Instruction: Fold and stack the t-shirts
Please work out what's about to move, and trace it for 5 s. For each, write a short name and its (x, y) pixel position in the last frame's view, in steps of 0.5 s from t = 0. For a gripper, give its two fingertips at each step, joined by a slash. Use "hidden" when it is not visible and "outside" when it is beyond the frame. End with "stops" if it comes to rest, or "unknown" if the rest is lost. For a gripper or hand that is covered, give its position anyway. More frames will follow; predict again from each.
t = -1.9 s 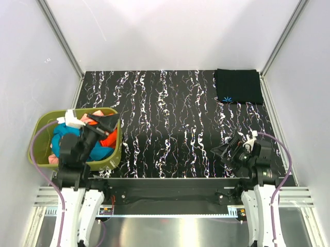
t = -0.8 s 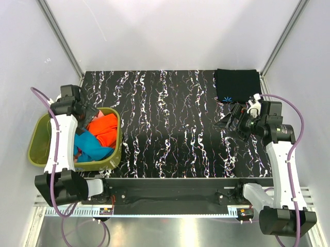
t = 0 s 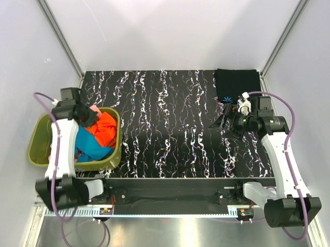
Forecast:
orange t-shirt: (103, 129) (100, 111) (172, 132) (202, 141) (203, 142) (203, 142) (202, 142) (193, 140) (186, 129) (180, 117) (180, 115)
robot's left gripper: (97, 120)/(97, 120) (89, 97)/(89, 97) (160, 104)/(175, 96) (151, 128)/(162, 126) (158, 136)/(171, 134) (170, 127)/(177, 125) (174, 128)/(175, 128) (166, 126)/(166, 126) (152, 122)/(152, 122) (127, 96)/(143, 91) (135, 123)/(144, 121)
robot's right gripper: (210, 128)/(221, 135) (205, 129)/(217, 134) (209, 137)/(224, 144) (202, 133)/(213, 139) (197, 131)/(210, 134) (199, 134)/(210, 137) (192, 133)/(203, 134) (204, 128)/(204, 128) (219, 130)/(219, 130) (237, 98)/(249, 104) (194, 117)/(204, 119)

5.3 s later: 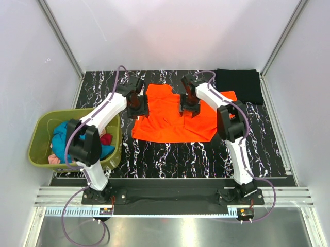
robot's left gripper: (137, 118)/(147, 117) (140, 114)/(146, 113) (146, 112)/(151, 111) (147, 113)/(147, 113) (148, 111)/(148, 111) (146, 118)/(146, 118) stops
robot's right gripper: (182, 116)/(192, 117) (183, 116)/(191, 117) (185, 119)/(193, 120) (184, 118)/(193, 119) (184, 118)/(191, 118) (186, 119)/(192, 119) (185, 116)/(190, 116) (187, 118)/(189, 118) (190, 118)/(190, 118) stops

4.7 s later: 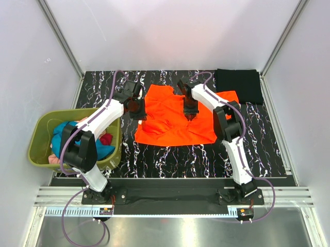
orange t-shirt: (183, 117) (182, 118) (182, 118) (180, 109) (181, 112) (182, 136) (183, 150) (185, 110) (182, 99) (180, 102) (181, 102)
robot's left gripper: (146, 119)/(146, 119) (146, 119)/(146, 119) (145, 118)/(145, 118) (134, 100)/(134, 100) (108, 84)/(108, 84) (67, 82)/(67, 82) (142, 64)/(142, 64) (137, 45)/(137, 45) (133, 54)/(133, 54) (113, 53)/(113, 53) (121, 33)/(121, 33)
robot's right gripper: (190, 120)/(191, 120) (190, 120)/(192, 120) (194, 118)/(194, 118) (243, 100)/(243, 100) (272, 102)/(272, 102) (312, 110)/(312, 110) (263, 105)/(263, 105) (259, 88)/(259, 88) (263, 89)/(263, 89) (272, 96)/(272, 96) (267, 77)/(267, 77)

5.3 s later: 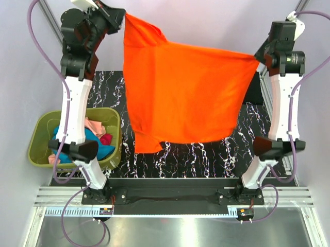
orange t-shirt: (181, 87) (190, 69) (188, 96) (178, 127) (180, 105) (183, 91) (184, 74) (179, 107) (183, 143) (187, 151) (190, 133)
robot's left gripper: (122, 8)/(122, 8) outside (120, 89)/(120, 89) (107, 91)/(107, 91) (81, 46)/(81, 46) (114, 15)/(114, 15) (100, 26)/(100, 26) (52, 61)/(52, 61) (118, 65)/(118, 65) (147, 90)/(147, 90) (149, 73)/(149, 73)
robot's right gripper: (262, 55)/(262, 55) (272, 49)/(272, 49) (256, 114)/(256, 114) (262, 107)/(262, 107) (283, 79)/(283, 79) (271, 57)/(271, 57) (283, 62)/(283, 62) (301, 89)/(301, 89) (268, 100)/(268, 100) (244, 107)/(244, 107) (241, 90)/(241, 90)

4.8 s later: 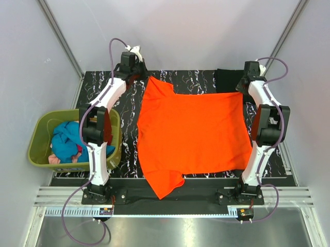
orange t-shirt: (190, 133) (191, 134) (191, 138) (191, 142) (191, 144) stops
olive green bin of clothes: (76, 139) (76, 139) (76, 139) (76, 139) (76, 139) (76, 139) (76, 139) (77, 139) (80, 137) stops
robot's left gripper: (149, 75)/(149, 75) (149, 82)/(149, 82) (146, 91)/(146, 91) (149, 109)/(149, 109) (144, 116)/(144, 116) (143, 126)/(143, 126) (143, 127)/(143, 127) (143, 132)/(143, 132) (133, 136)/(147, 132) (139, 111)/(147, 108) (136, 117)/(144, 114)
robot's right gripper: (242, 92)/(242, 92) (240, 94)/(240, 94) (245, 103)/(245, 103) (243, 114)/(243, 114) (244, 116)/(244, 116) (244, 116)/(244, 116) (242, 120)/(242, 120) (241, 123)/(241, 123) (239, 124)/(242, 125) (238, 116)/(245, 119) (237, 110)/(241, 113)

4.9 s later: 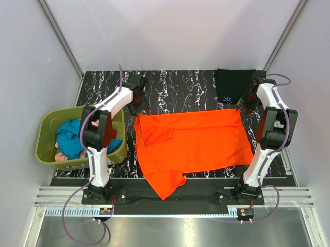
orange t-shirt: (191, 145) (191, 145) (193, 144) (193, 140) (191, 135) (191, 134) (190, 130) (188, 127) stops
robot's left gripper: (137, 115)/(146, 112) (135, 122)/(138, 120) (133, 121)/(136, 120) (140, 110)/(143, 109) (134, 100)/(142, 99) (149, 98)/(153, 97) (148, 105)/(151, 104) (141, 96)/(150, 92) (145, 104)/(155, 103) (132, 158)/(140, 157) (139, 161)/(146, 160)
robot's right gripper: (238, 111)/(243, 114) (229, 108)/(229, 108) (232, 111)/(232, 111) (236, 111)/(236, 111) (237, 115)/(238, 115) (240, 115)/(243, 118) (244, 120)/(244, 120) (241, 113)/(246, 116) (224, 119)/(233, 123) (215, 138)/(224, 141) (216, 141)/(226, 144)

